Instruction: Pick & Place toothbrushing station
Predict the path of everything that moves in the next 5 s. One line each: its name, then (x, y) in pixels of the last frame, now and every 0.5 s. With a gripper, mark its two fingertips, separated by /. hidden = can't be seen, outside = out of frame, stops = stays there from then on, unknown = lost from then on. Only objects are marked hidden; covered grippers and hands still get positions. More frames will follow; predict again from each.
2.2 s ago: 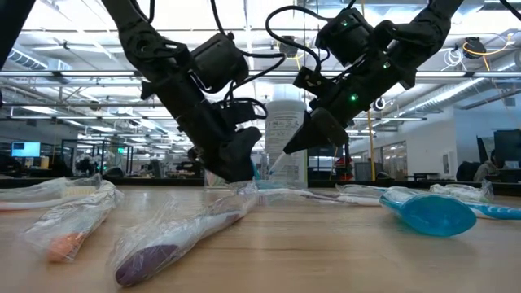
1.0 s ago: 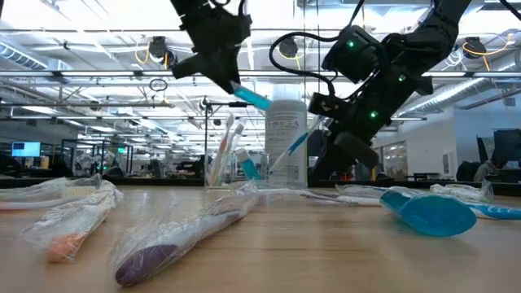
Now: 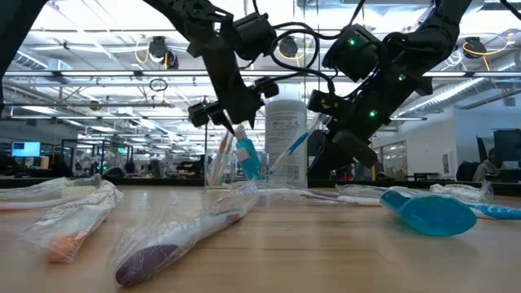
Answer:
small blue mouthwash bottle: (246, 149) (246, 151) (246, 154) (246, 155) (246, 155) (247, 162) stops
robot's left gripper: (252, 127)/(236, 135) (263, 105)/(252, 119) (223, 127)/(220, 132) (230, 137)/(230, 137) (232, 135)/(232, 135) (232, 139)/(232, 139) (247, 142)/(247, 142) (252, 117)/(253, 117) (207, 55)/(207, 55) (200, 70)/(200, 70) (218, 94)/(217, 94)
robot's right gripper: (312, 173)/(312, 173) (312, 173)/(312, 173) (315, 176)/(315, 176) (314, 175)/(314, 175) (314, 176)/(314, 176) (314, 176)/(314, 176) (312, 174)/(312, 174) (303, 165)/(303, 165) (298, 132)/(295, 132) (415, 124)/(379, 132) (395, 181)/(368, 179)

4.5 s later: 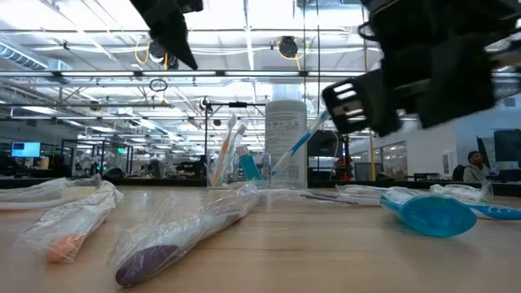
small blue mouthwash bottle: (428, 212) (422, 211) (437, 213) (463, 217) (468, 221) (488, 230) (490, 234) (476, 231) (396, 194) (315, 157) (277, 139)
robot's left gripper: (197, 71)/(196, 70) (217, 93)/(216, 93) (224, 90)/(223, 89) (226, 85)/(224, 82) (226, 84)/(224, 82) (225, 84)/(223, 82) (225, 84)/(224, 82) (226, 84)/(224, 82) (231, 80)/(232, 72) (261, 83)/(262, 70) (291, 122)/(293, 109)
robot's right gripper: (406, 121)/(372, 129) (397, 180)/(370, 178) (426, 192)/(394, 193) (413, 148)/(382, 143) (422, 204)/(389, 196) (472, 184)/(408, 177) (501, 209)/(419, 199) (497, 230)/(444, 222) (391, 163)/(369, 153) (299, 127)/(293, 116) (301, 131)/(295, 120)

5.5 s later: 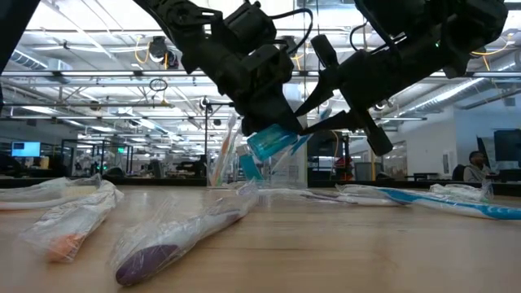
small blue mouthwash bottle: (277, 138) (276, 138) (256, 100) (262, 122) (263, 143) (260, 164) stops
robot's left gripper: (295, 139)/(299, 129) (294, 136)/(297, 129) (269, 103)/(272, 101) (277, 102)/(282, 101) (270, 133)/(277, 134) (263, 130)/(276, 132) (265, 104)/(275, 107) (192, 63)/(196, 60) (89, 109)/(96, 107) (19, 190)/(29, 190) (60, 193)/(62, 192)
robot's right gripper: (301, 131)/(295, 120) (302, 130)/(296, 118) (306, 122)/(303, 111) (311, 119)/(308, 108) (310, 119)/(308, 108) (305, 120)/(302, 109) (304, 120)/(302, 110) (281, 109)/(279, 105) (283, 114)/(281, 110) (283, 114)/(281, 111) (296, 138)/(294, 133)

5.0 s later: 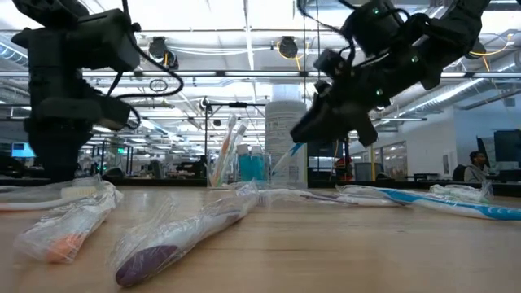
wrapped pale green toothbrush: (42, 190) (161, 139) (234, 68) (236, 68) (237, 68) (247, 81) (283, 88) (277, 104) (277, 121) (279, 128) (281, 139)
robot's left gripper: (60, 193)/(62, 192) (198, 110)/(198, 109) (247, 31)/(247, 30) (248, 31)/(248, 31) (247, 33)/(248, 32) (244, 45)/(244, 45) (241, 53)/(242, 51) (240, 55)/(243, 51) stops
robot's right gripper: (296, 138)/(294, 133) (289, 99)/(286, 102) (273, 35)/(272, 43) (244, 44)/(246, 52) (240, 51)/(240, 52) (247, 67)/(247, 68) (274, 73)/(275, 73) (274, 82)/(275, 82) (274, 114)/(276, 114) (275, 103)/(276, 102) (284, 127)/(285, 127)

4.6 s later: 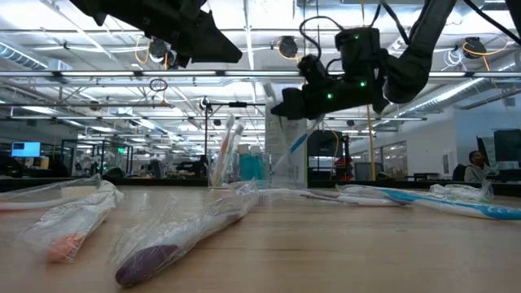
wrapped pale green toothbrush: (279, 129) (281, 142) (274, 142) (273, 143) (275, 143) stops
robot's right gripper: (277, 111)/(278, 111) (284, 127)/(286, 127) (275, 115)/(282, 114) (311, 101)/(318, 97) (330, 118)/(335, 115) (329, 119)/(334, 115) (348, 123)/(351, 118) (334, 137)/(340, 136) (307, 120)/(313, 119) (319, 90)/(326, 92) (323, 124)/(331, 127)

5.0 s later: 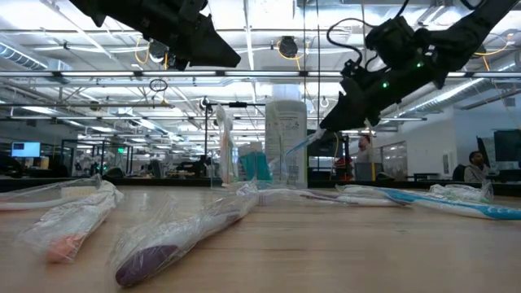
small blue mouthwash bottle: (252, 164) (252, 164) (252, 164) (244, 164) (240, 164) stops
wrapped blue and white toothbrush: (300, 146) (298, 145) (296, 144) (285, 137) (278, 136) (278, 141) (282, 145) stops
wrapped white and orange toothbrush: (42, 201) (42, 201) (42, 201) (42, 201) (42, 201) (42, 201) (42, 201) (42, 201) (48, 191) (55, 179) (62, 167)
robot's left gripper: (237, 63)/(240, 59) (237, 63)/(240, 59) (237, 63)/(240, 59) (238, 62)/(240, 59) (238, 62)/(240, 59) (235, 68)/(237, 65) (201, 110)/(201, 109) (145, 123)/(142, 116) (63, 153)/(61, 145) (41, 218)/(35, 215) (94, 165)/(93, 164)
robot's right gripper: (323, 124)/(331, 127) (310, 138)/(316, 136) (303, 118)/(306, 119) (297, 101)/(297, 101) (274, 90)/(274, 90) (271, 130)/(272, 129) (267, 123)/(271, 122) (288, 82)/(292, 83) (309, 89)/(310, 91) stops

